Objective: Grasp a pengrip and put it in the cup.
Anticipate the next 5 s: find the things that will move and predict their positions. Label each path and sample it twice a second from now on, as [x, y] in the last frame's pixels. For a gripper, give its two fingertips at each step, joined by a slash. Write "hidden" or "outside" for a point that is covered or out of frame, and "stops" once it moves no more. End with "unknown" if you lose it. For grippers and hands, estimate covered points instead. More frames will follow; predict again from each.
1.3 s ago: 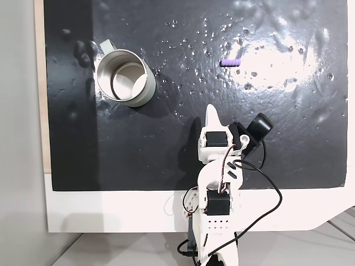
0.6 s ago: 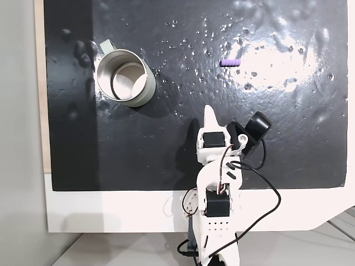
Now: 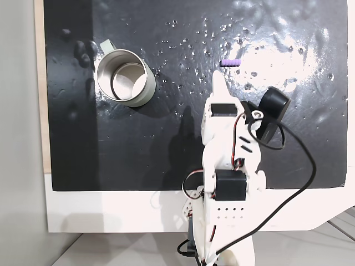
purple pen grip: [230, 63] [230, 63] [230, 63] hidden [230, 68] [234, 73] [229, 79] hidden hidden hidden hidden
gripper: [214, 93]/[217, 76] [234, 76]/[243, 45] [236, 67]/[244, 39] [232, 74]/[238, 49] [233, 74]/[233, 71] [236, 78]/[236, 77] [237, 84]/[237, 83] [193, 75]/[193, 74] [143, 64]/[143, 62] [119, 71]/[118, 70] [118, 72]/[93, 33]

